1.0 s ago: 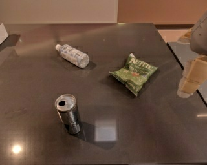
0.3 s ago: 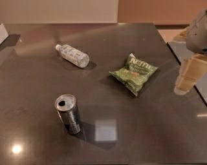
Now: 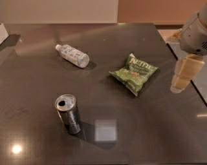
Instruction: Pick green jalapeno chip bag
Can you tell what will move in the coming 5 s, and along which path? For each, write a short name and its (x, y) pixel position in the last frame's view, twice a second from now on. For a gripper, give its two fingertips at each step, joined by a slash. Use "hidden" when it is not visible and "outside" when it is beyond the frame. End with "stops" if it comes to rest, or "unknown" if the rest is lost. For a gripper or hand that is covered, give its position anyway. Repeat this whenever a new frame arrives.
green jalapeno chip bag: (134, 74) (134, 74) (134, 74) (134, 74) (134, 74) (134, 74) (134, 74) (134, 73) (135, 71) (136, 67) (134, 60)
robot gripper: (175, 91)/(167, 41) (169, 86)/(157, 42) (162, 84)/(149, 44) (156, 83)/(143, 48) (152, 83)/(139, 51) (150, 84)/(137, 53) (148, 85)/(136, 54) (145, 82)/(136, 58) (142, 76)/(137, 60) (143, 68)/(139, 58) (142, 60)/(138, 50)

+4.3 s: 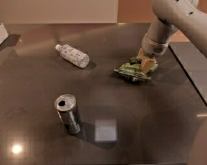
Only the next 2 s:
green jalapeno chip bag: (136, 69) (135, 62) (133, 55) (132, 46) (131, 33)
robot gripper: (143, 71)/(139, 61) (142, 63)/(138, 53) (141, 54)/(138, 45) (140, 44)/(138, 35) (140, 32)/(138, 24)

